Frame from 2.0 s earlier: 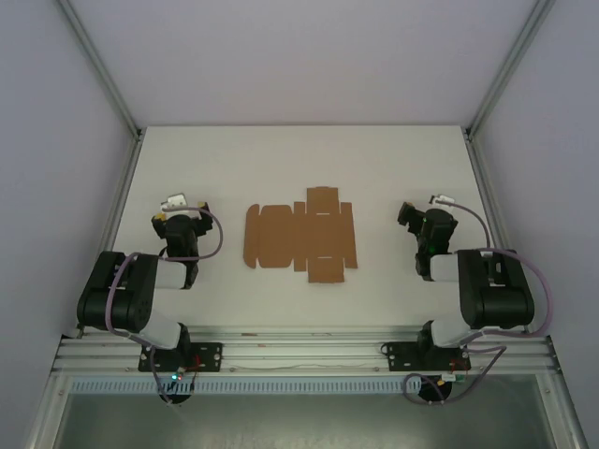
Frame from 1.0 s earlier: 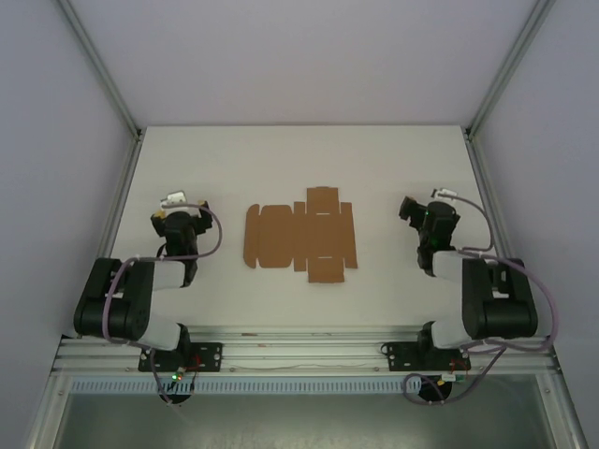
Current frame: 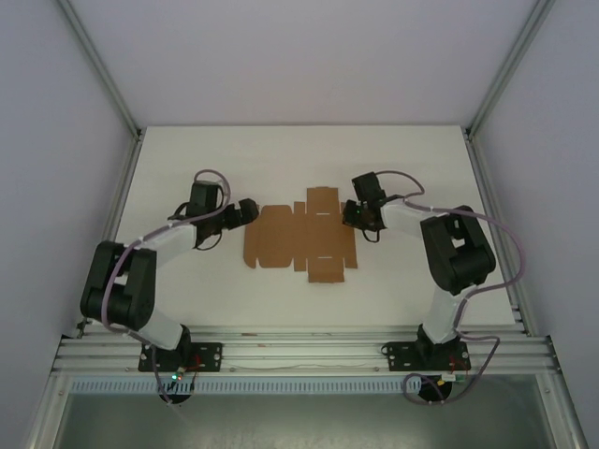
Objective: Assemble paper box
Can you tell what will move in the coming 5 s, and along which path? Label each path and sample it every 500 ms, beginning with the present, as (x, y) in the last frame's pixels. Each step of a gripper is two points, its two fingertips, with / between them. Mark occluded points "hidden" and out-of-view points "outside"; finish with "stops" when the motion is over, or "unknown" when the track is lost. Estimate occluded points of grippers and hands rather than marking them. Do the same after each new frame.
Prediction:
brown cardboard box: (302, 235) (303, 234) (304, 233) (306, 223) (307, 198) (308, 177) (314, 177) (307, 172) (304, 212) (304, 238) (305, 245)
left gripper: (236, 215)/(256, 206) (251, 225)/(265, 223) (254, 226)/(263, 224) (258, 219)/(262, 217) (261, 202)/(264, 198) (263, 187)/(266, 182) (261, 189)/(264, 184) (254, 185)/(256, 181) (231, 210)/(244, 201) (247, 204)/(262, 191) (273, 195)/(285, 185)
right gripper: (345, 214)/(351, 223) (343, 214)/(348, 223) (343, 214)/(348, 222) (346, 210)/(351, 218) (353, 201)/(357, 207) (358, 193)/(362, 198) (355, 180)/(357, 184) (358, 179)/(360, 183) (351, 210)/(355, 216) (334, 224)/(339, 230) (325, 226)/(330, 231)

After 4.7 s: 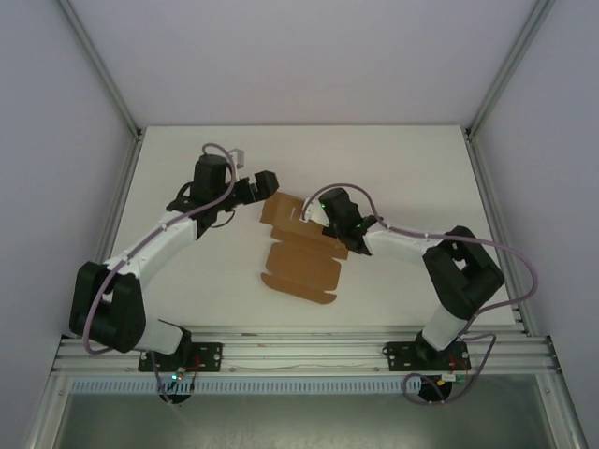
brown cardboard box: (305, 246) (306, 244) (306, 242) (305, 241) (305, 240) (304, 239) (305, 237) (304, 234) (300, 230) stops
left gripper: (261, 195)/(275, 181) (281, 196)/(291, 187) (295, 197)/(303, 191) (295, 197)/(303, 192) (296, 198)/(302, 193) (298, 197)/(304, 192) (293, 199)/(299, 193) (272, 211)/(278, 205) (264, 221)/(269, 215) (275, 221)/(280, 216) (277, 222)/(282, 217)

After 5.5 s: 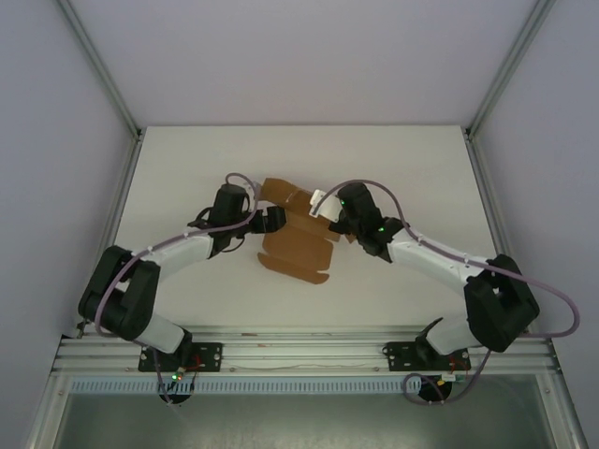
brown cardboard box: (302, 231) (310, 235) (314, 237) (317, 236) (320, 234) (322, 244) (321, 245) (321, 245) (319, 246) stops
left gripper: (279, 222)/(285, 215) (245, 183)/(251, 176) (279, 210)/(283, 205) (285, 226)/(289, 222) (287, 223)/(292, 219) (291, 231)/(296, 227) (292, 234)/(297, 230) (293, 238)/(298, 233) (290, 239)/(295, 235) (289, 234)/(295, 231) (292, 234)/(298, 232)
right gripper: (330, 224)/(335, 229) (326, 225)/(330, 229) (326, 225)/(330, 229) (325, 224)/(330, 228) (323, 224)/(329, 228) (321, 234)/(328, 237) (321, 234)/(328, 237) (321, 235)/(328, 238) (319, 238)/(326, 240) (317, 240)/(324, 243) (329, 219)/(334, 223)

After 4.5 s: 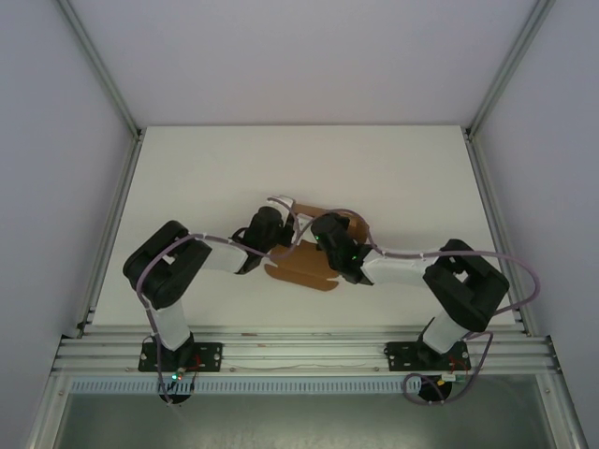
brown cardboard box: (314, 246) (316, 248) (318, 249) (321, 249) (320, 248) (322, 245) (319, 240) (312, 236) (314, 233) (322, 222) (323, 217)
left gripper: (289, 234)/(295, 231) (292, 234)/(298, 232) (295, 236)/(302, 233) (298, 237)/(305, 234) (297, 238)/(304, 235) (299, 235)/(306, 232) (297, 229)/(304, 227) (289, 226)/(296, 224) (288, 225)/(295, 224) (291, 222)/(298, 220) (291, 218)/(297, 217)
right gripper: (317, 240)/(324, 243) (329, 219)/(334, 223) (329, 201)/(333, 207) (314, 207)/(317, 213) (312, 213)/(315, 219) (314, 212)/(317, 217) (326, 203)/(329, 209) (341, 199)/(344, 206) (339, 204)/(341, 210) (334, 188)/(336, 194) (349, 190)/(349, 196)

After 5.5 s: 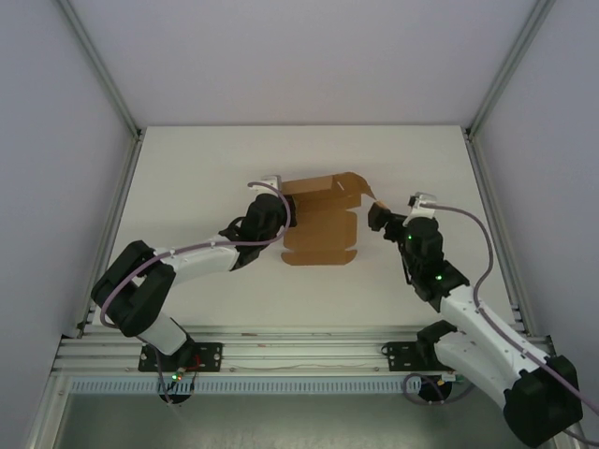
left gripper: (288, 214)/(295, 213) (288, 215)/(295, 214) (286, 216)/(293, 215) (284, 217)/(290, 216) (284, 218)/(290, 217) (285, 218)/(292, 217) (288, 216)/(294, 215) (291, 213)/(298, 211) (300, 207)/(306, 204) stops
right gripper: (376, 203)/(373, 209) (358, 198)/(357, 205) (360, 198)/(358, 204) (362, 197)/(360, 204) (373, 194)/(372, 200) (349, 205)/(351, 210) (333, 206)/(335, 211) (334, 197)/(340, 201) (331, 197)/(340, 195) stops

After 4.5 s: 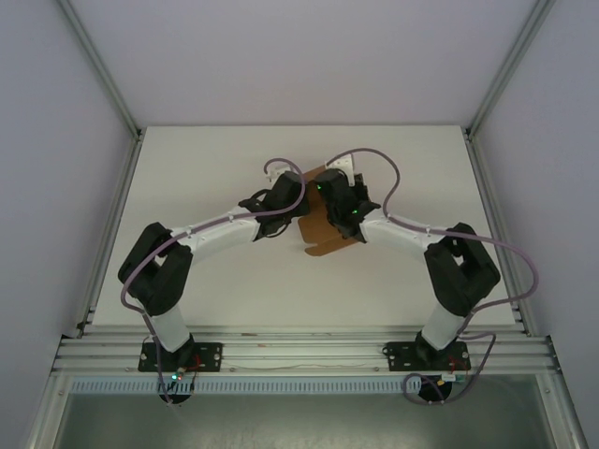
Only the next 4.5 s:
brown cardboard box: (328, 210) (325, 212) (323, 213) (321, 215) (316, 217) (294, 226) (285, 237) (294, 245) stops
left gripper: (301, 206)/(308, 203) (302, 203)/(309, 201) (303, 200)/(310, 198) (305, 199)/(311, 197) (297, 204)/(304, 202) (279, 208)/(285, 206) (285, 221)/(289, 217) (313, 242)/(315, 238) (309, 237)/(321, 234) (223, 206)/(264, 197)
right gripper: (331, 196)/(340, 195) (331, 197)/(339, 196) (331, 198)/(338, 197) (330, 200)/(338, 199) (320, 198)/(325, 201) (345, 192)/(345, 198) (375, 198)/(373, 206) (386, 216)/(384, 224) (385, 218)/(384, 226) (339, 225)/(341, 231)

